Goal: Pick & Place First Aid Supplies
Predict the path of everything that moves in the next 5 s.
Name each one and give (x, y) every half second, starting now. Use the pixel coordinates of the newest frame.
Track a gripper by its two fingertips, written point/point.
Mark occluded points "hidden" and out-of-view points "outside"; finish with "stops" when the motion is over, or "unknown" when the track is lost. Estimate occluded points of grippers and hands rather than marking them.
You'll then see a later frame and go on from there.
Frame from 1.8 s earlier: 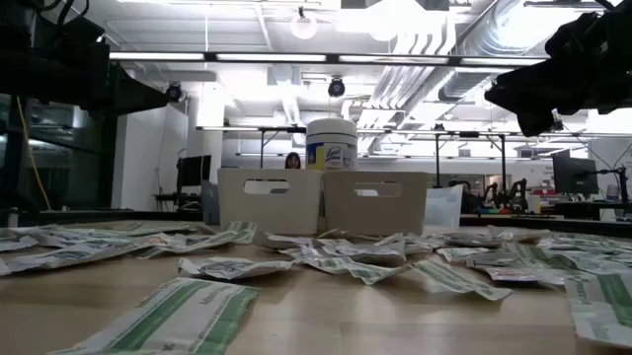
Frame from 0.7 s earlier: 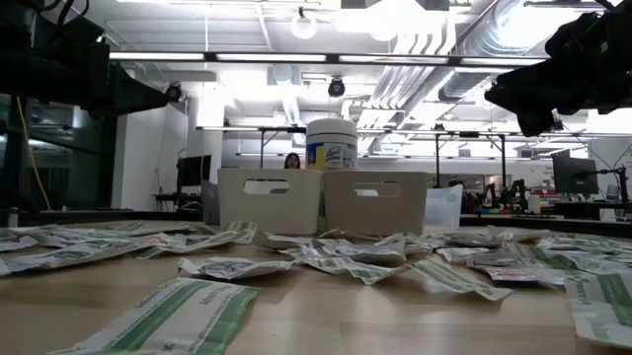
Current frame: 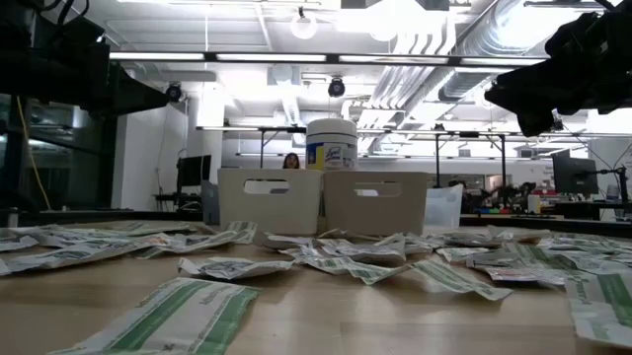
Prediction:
small green and white bandage packet: (577, 240) (577, 240) (577, 240) (577, 240) (577, 240) (577, 240) (577, 240) (577, 240) (577, 240) (577, 239) (578, 224)
robot's right gripper: (496, 85)/(486, 98) (496, 85)/(486, 98) (496, 85)/(486, 98) (498, 57)/(490, 73) (490, 41)/(486, 60) (531, 107)/(535, 123) (568, 180)/(573, 188) (574, 220)/(577, 220) (582, 234)/(581, 232) (592, 243)/(592, 243) (590, 225)/(590, 225)

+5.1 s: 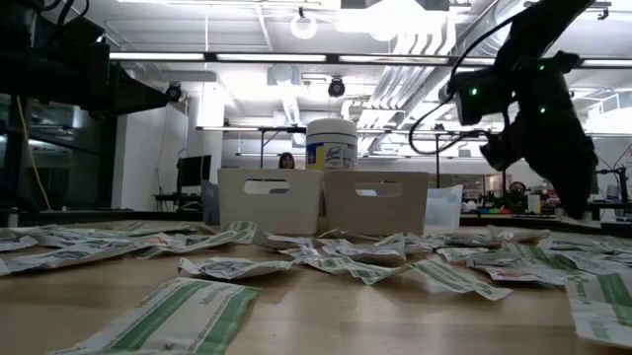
small green and white bandage packet: (579, 221) (524, 194) (470, 168) (416, 141) hidden hidden hidden hidden hidden hidden hidden
robot's right gripper: (586, 217)/(586, 217) (540, 171)/(540, 171) (458, 146)/(458, 146) (426, 148)/(426, 148) (411, 175)/(411, 175) (416, 185)/(421, 187) (436, 166)/(446, 168) (484, 145)/(491, 149) (533, 163)/(533, 171) (540, 193)/(534, 196) (544, 226)/(536, 225)

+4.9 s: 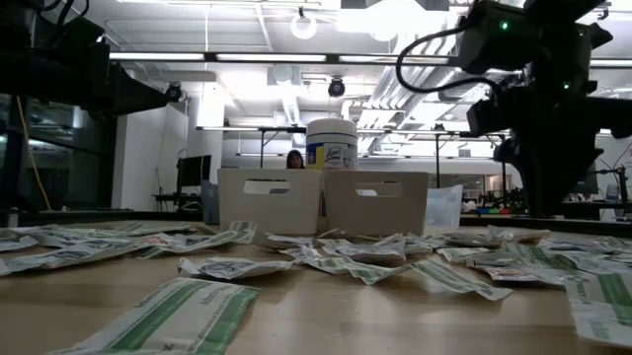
small green and white bandage packet: (522, 236) (522, 237) (518, 218) (514, 199) (510, 180) (462, 166) (424, 154) hidden hidden hidden hidden
robot's right gripper: (544, 219)/(535, 219) (536, 244)/(528, 241) (535, 247)/(532, 246) (535, 232)/(535, 232) (496, 172)/(496, 172) (450, 139)/(450, 139) (421, 163)/(421, 163) (416, 180)/(416, 180) (425, 189)/(425, 189) stops

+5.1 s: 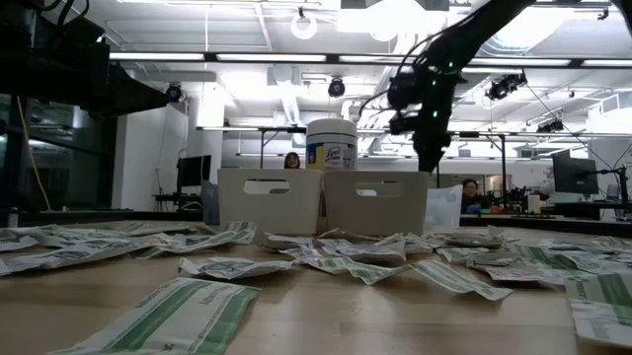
robot's right gripper: (424, 181)/(424, 180) (452, 135)/(452, 139) (474, 107)/(473, 116) (491, 113)/(501, 126) (485, 191)/(514, 199) (494, 227)/(520, 233) (491, 231)/(516, 236) (494, 249)/(519, 254) (506, 252)/(518, 254) (516, 254)/(517, 254) (504, 230)/(504, 230)

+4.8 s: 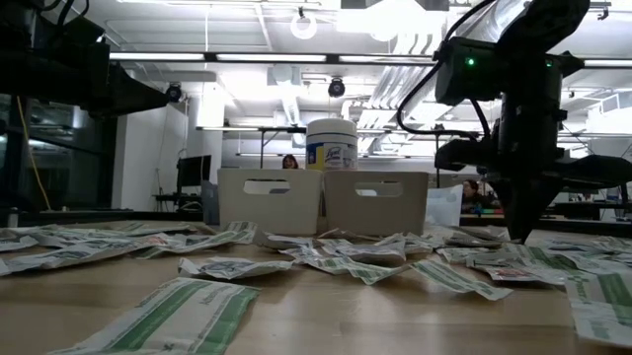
large white first aid packet: (475, 237) (468, 215) (462, 194) (459, 159) (436, 153) (423, 149) hidden hidden hidden hidden hidden
robot's right gripper: (512, 243)/(512, 243) (508, 222)/(508, 222) (491, 178)/(491, 178) (490, 138)/(490, 138) (461, 126)/(461, 126) (427, 167)/(427, 167) (415, 192)/(415, 192) (416, 193)/(423, 198) (405, 176)/(416, 186) (403, 159)/(414, 169) (452, 135)/(463, 146)

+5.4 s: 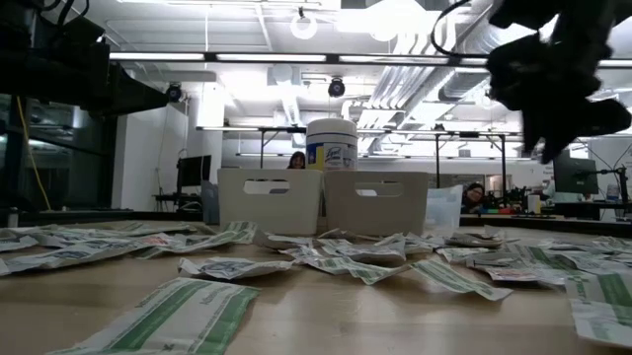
green and white gauze packet: (609, 246) (609, 246) (609, 246) (609, 246) (612, 246) (595, 233) (530, 188) (451, 142) (422, 152) hidden hidden
robot's right gripper: (532, 154)/(547, 163) outside (629, 191)/(604, 196) outside/(612, 222) outside/(614, 243) (603, 245)/(602, 244) (532, 170)/(532, 170) (456, 138)/(456, 138) (417, 168)/(417, 168) (406, 191)/(406, 191) (400, 188)/(409, 194)

